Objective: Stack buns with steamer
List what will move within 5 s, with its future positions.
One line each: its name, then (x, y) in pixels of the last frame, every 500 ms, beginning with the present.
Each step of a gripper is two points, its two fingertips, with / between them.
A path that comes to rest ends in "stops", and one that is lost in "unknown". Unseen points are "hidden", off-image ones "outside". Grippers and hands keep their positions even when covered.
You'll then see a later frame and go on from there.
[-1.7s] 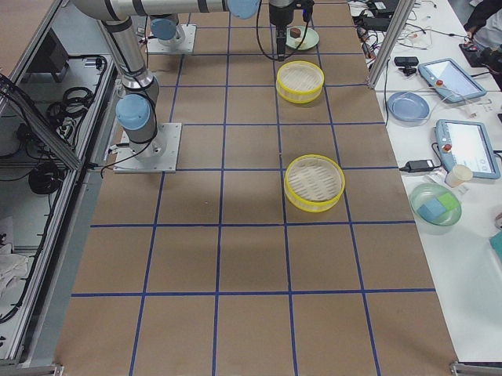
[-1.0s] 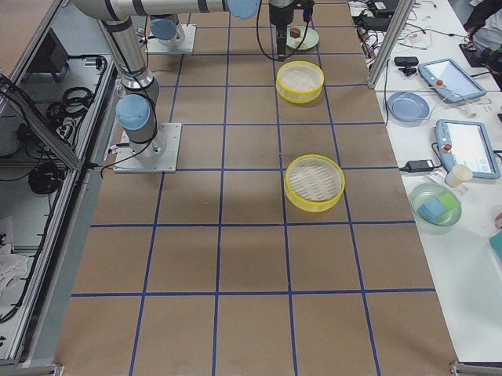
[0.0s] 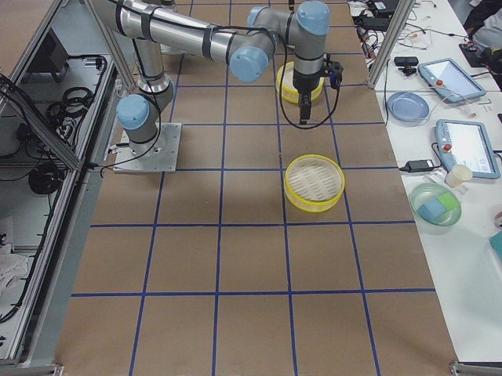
yellow steamer basket: (314, 183) (314, 183) (314, 183) (314, 183) (314, 183) (314, 183) (314, 180) (315, 165) (317, 142) (315, 115) (309, 81)
white bun: hidden hidden hidden (299, 43) (306, 44) (313, 45) (302, 61) hidden hidden hidden hidden
robot's left gripper: (292, 5)/(293, 15) (297, 24)/(297, 33) (297, 36)/(297, 43) (300, 40)/(300, 41) (311, 31)/(312, 32) (314, 48)/(314, 48) (301, 65)/(301, 66) (296, 65)/(297, 69) (301, 45)/(304, 52) (304, 22)/(304, 31) (299, 23)/(294, 31)
robot's right gripper: (304, 115)/(305, 135) (312, 182)/(314, 204) (313, 198)/(313, 218) (315, 198)/(315, 215) (314, 199)/(314, 213) (313, 203)/(313, 210) (314, 204)/(314, 206) (318, 184)/(318, 186) (319, 160)/(320, 162) (318, 118)/(318, 120) (310, 88)/(310, 89)

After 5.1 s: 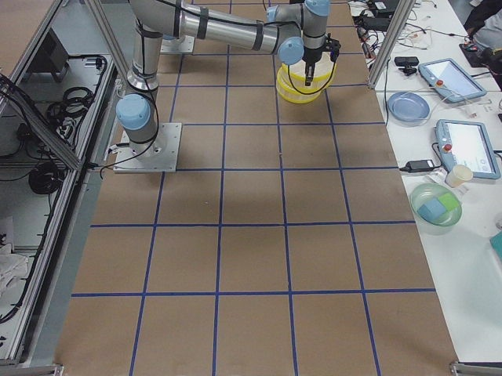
robot's left gripper: (298, 23)/(293, 32) (294, 33)/(289, 40) (296, 36)/(293, 40) (305, 24)/(305, 24) (309, 15)/(309, 15) (307, 18)/(307, 18) (307, 19)/(307, 19) (306, 22)/(306, 22) (307, 24)/(307, 24) (305, 36)/(305, 36) (306, 51)/(306, 51)
robot's right gripper: (308, 84)/(308, 86) (305, 80)/(305, 81) (304, 80)/(303, 82) (303, 82)/(303, 83) (299, 84)/(299, 86) (298, 85)/(298, 86) (299, 85)/(298, 86) (299, 84)/(298, 86) (301, 76)/(299, 87) (301, 64)/(299, 77) (288, 55)/(288, 71)

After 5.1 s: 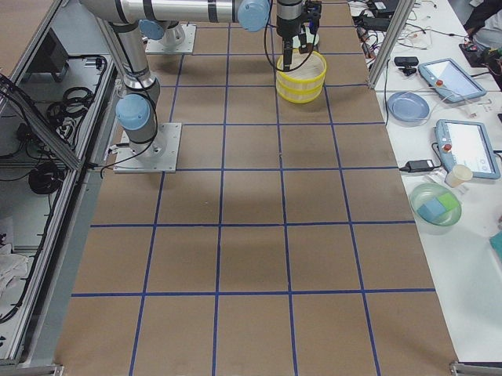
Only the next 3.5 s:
robot's left gripper: (305, 52)/(305, 53) (303, 47)/(305, 52) (304, 23)/(305, 30) outside/(294, 4) outside outside outside outside
robot's right gripper: (285, 54)/(285, 70) (282, 49)/(283, 66) (281, 45)/(281, 61) stops

